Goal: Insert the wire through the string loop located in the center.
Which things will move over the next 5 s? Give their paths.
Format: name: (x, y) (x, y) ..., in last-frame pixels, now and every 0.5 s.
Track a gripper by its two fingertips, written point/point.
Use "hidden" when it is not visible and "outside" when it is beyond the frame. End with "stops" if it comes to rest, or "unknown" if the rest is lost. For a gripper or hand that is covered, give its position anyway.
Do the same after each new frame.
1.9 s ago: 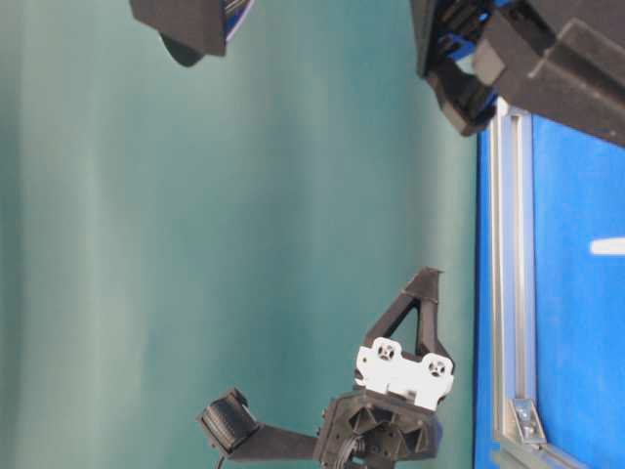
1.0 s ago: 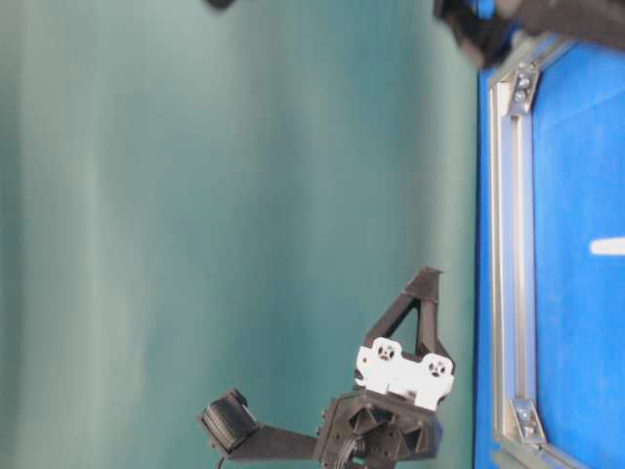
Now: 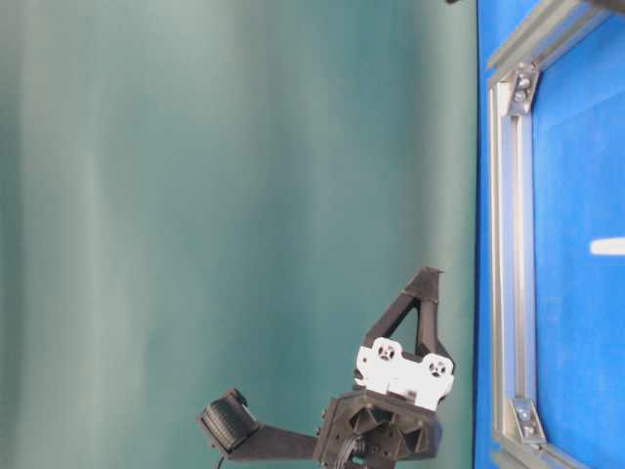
black USB wire: hidden (620, 137) (618, 141) (616, 145) (616, 145) (616, 145) (619, 154) hidden hidden hidden hidden
left gripper: (432, 269)/(439, 272) (433, 267)/(440, 270) (433, 267)/(440, 270) (433, 267)/(440, 270) (433, 267)/(440, 270) (433, 267)/(440, 270) (433, 266)/(441, 269) (434, 266)/(441, 269) (434, 266)/(441, 269) (462, 270)/(471, 273) (537, 281)/(549, 286)
right gripper: outside (612, 67)/(623, 63) (608, 70)/(620, 65) (604, 71)/(617, 66) (604, 71)/(617, 66) (604, 71)/(617, 66) (609, 83)/(621, 79) (614, 135)/(623, 130) (620, 196)/(623, 191) (623, 234)/(623, 230) (623, 234)/(623, 230)

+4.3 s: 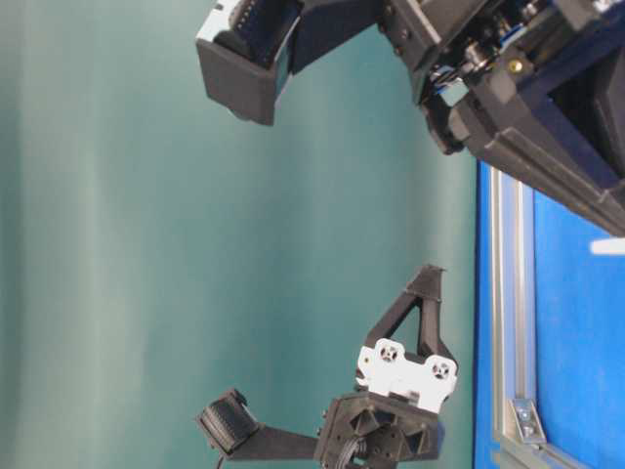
left gripper: (434, 266)/(441, 269) (509, 277)/(519, 281) (584, 287)/(597, 294) (609, 294)/(621, 301) (598, 293)/(623, 314) (623, 312)/(623, 341) (623, 309)/(623, 339) (623, 309)/(623, 338) (623, 311)/(623, 335) (623, 317)/(623, 329) outside
right gripper: (623, 234)/(623, 230) (623, 234)/(623, 230) (623, 234)/(623, 230) (623, 234)/(623, 229) (623, 234)/(623, 229) (623, 233)/(623, 228) (623, 233)/(623, 228) (623, 233)/(623, 228) (623, 232)/(623, 227) (623, 231)/(623, 225) (623, 227)/(623, 211)

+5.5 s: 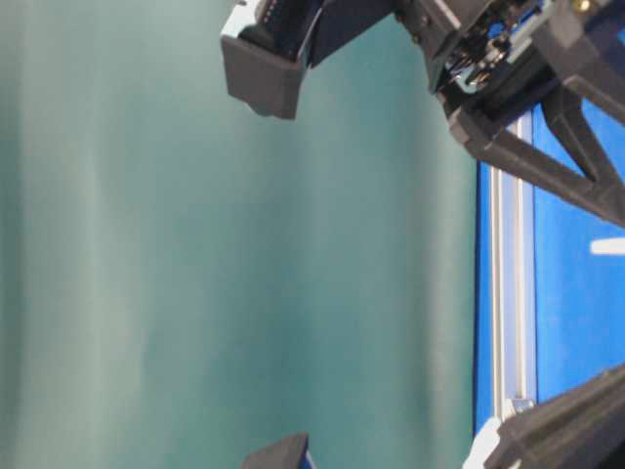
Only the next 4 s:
right gripper: (623, 223)/(623, 191) (605, 208)/(623, 174) (604, 208)/(623, 174) (604, 208)/(623, 174) (604, 208)/(623, 174) (536, 215)/(614, 181) (458, 204)/(514, 168) stops

